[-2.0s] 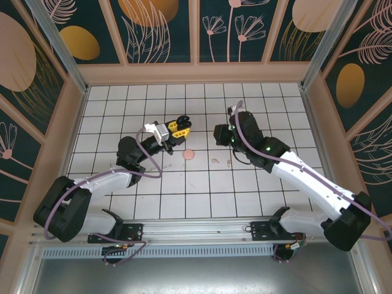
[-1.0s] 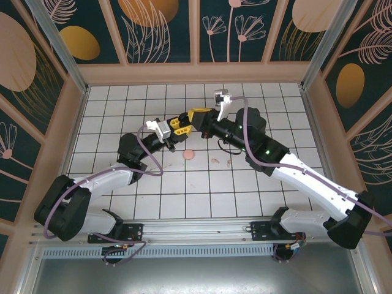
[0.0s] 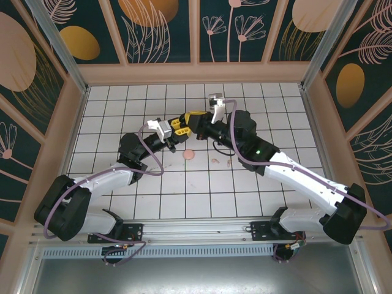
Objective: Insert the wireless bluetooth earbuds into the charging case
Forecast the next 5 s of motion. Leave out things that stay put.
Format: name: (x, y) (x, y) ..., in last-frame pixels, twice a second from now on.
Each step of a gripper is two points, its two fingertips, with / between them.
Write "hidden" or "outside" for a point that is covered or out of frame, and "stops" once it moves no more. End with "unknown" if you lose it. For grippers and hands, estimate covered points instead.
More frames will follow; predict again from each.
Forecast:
black charging case: (186, 120) (186, 120) (186, 120) (186, 120) (186, 119) (190, 124) (193, 127) (192, 126) (184, 137) (176, 148) (175, 153)
robot's left gripper: (190, 122)/(192, 126) (190, 122)/(192, 126) (191, 123)/(193, 127) (191, 121)/(193, 125) (190, 120)/(193, 125) (193, 124)/(195, 129) (195, 129)/(197, 133) (194, 126)/(196, 130) (183, 133)/(185, 133) (175, 150)/(177, 149) (172, 154)/(177, 153)
robot's right gripper: (187, 115)/(189, 115) (188, 120)/(190, 119) (187, 121)/(190, 120) (184, 117)/(195, 114) (183, 112)/(197, 109) (193, 98)/(194, 98) (190, 114)/(190, 114) (209, 123)/(213, 123) (215, 139)/(225, 141) (207, 146)/(219, 147) (199, 142)/(212, 142)

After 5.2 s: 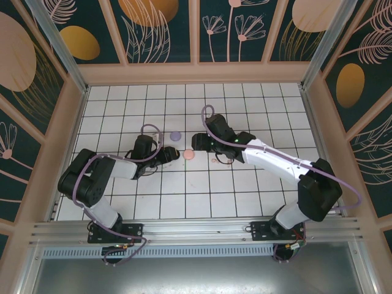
pink charging case: (189, 154) (189, 154) (189, 154) (189, 154) (189, 154) hidden hidden (198, 114) (196, 114) (194, 114) (192, 113)
robot's left gripper: (170, 153)/(176, 152) (154, 139)/(163, 137) (134, 124)/(154, 120) (128, 123)/(148, 117) (127, 123)/(147, 116) (135, 121)/(154, 116) (165, 125)/(177, 128) (183, 124)/(189, 127) (189, 118)/(192, 120) (191, 117)/(194, 118) (192, 116)/(195, 117)
robot's right gripper: (196, 142)/(209, 142) (189, 147)/(204, 146) (184, 152)/(198, 149) (183, 155)/(197, 153) (184, 154)/(195, 153) (189, 152)/(198, 151) (201, 114)/(210, 117) (193, 109)/(200, 115) (191, 109)/(197, 115) stops

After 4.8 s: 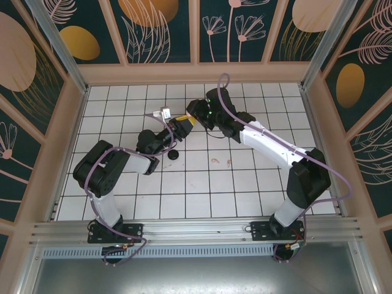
pink charging case: (192, 113) (192, 113) (192, 113) (192, 113) (196, 113) (205, 125) stops
robot's left gripper: (192, 116)/(194, 118) (193, 116)/(194, 117) (192, 115)/(194, 115) (193, 115)/(195, 115) (196, 115)/(197, 116) (204, 127)/(205, 128) stops
robot's right gripper: (189, 109)/(196, 115) (189, 109)/(196, 115) (189, 109)/(196, 115) (189, 107)/(198, 116) (212, 100)/(223, 107) (210, 128)/(221, 126) (207, 128)/(218, 127) (218, 128)/(227, 129) (213, 129)/(222, 127) (207, 129)/(215, 128) (211, 126)/(219, 126)

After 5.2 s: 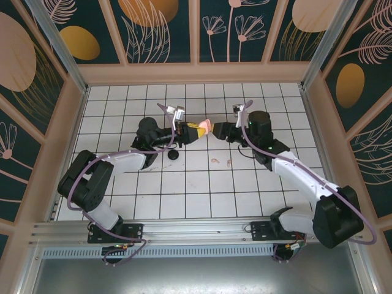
pink charging case: (205, 127) (205, 126) (205, 125) (206, 126) (206, 126) (207, 126) (215, 122) (213, 127) (209, 132) (206, 133) (203, 134)
robot's left gripper: (204, 129)/(204, 130) (204, 127)/(204, 129) (204, 127)/(204, 128) (205, 128)/(205, 129) (206, 128)/(206, 130) (206, 127)/(206, 130) (200, 116)/(206, 124) (202, 120)/(206, 129) (202, 136)/(204, 142) stops
robot's right gripper: (212, 126)/(220, 126) (211, 130)/(217, 129) (210, 130)/(215, 129) (211, 129)/(215, 128) (210, 127)/(213, 127) (211, 127)/(211, 127) (220, 122)/(220, 122) (222, 130)/(222, 130) (211, 133)/(212, 132) (208, 135)/(208, 135) (208, 134)/(208, 134)

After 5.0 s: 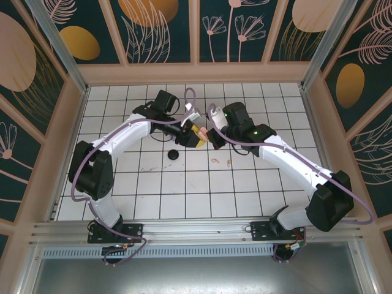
pink charging case: (203, 134) (203, 133) (199, 130) (190, 121) (181, 113) (179, 109) stops
robot's left gripper: (203, 137)/(204, 143) (203, 136)/(204, 139) (204, 136)/(204, 138) (197, 127)/(197, 130) (183, 115)/(185, 118) (180, 110)/(182, 113) stops
robot's right gripper: (208, 135)/(208, 134) (208, 133)/(208, 133) (208, 133)/(211, 131) (219, 133)/(229, 129) (218, 155)/(228, 152) (212, 160)/(222, 158) (207, 164)/(216, 161) (206, 161)/(215, 158) (208, 159)/(216, 157) (208, 161)/(214, 158) (208, 161)/(214, 159)

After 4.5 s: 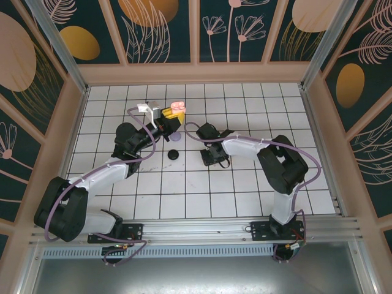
pink charging case: (178, 108) (178, 108) (178, 108) (178, 112) (179, 117) (179, 122) (181, 121) (184, 119) stops
robot's left gripper: (180, 110)/(182, 113) (180, 110)/(182, 113) (180, 110)/(182, 113) (180, 110)/(182, 113) (179, 110)/(182, 113) (180, 123)/(182, 127) (184, 125)/(186, 129) (187, 120)/(190, 124) (189, 118)/(192, 122) stops
robot's right gripper: (208, 161)/(214, 158) (208, 161)/(214, 159) (209, 161)/(214, 160) (210, 161)/(213, 161) (213, 155)/(214, 154) (209, 120)/(211, 120) (202, 108)/(204, 108) (198, 110)/(199, 110) (193, 110)/(194, 109) (187, 113)/(188, 113) (188, 113)/(189, 113)

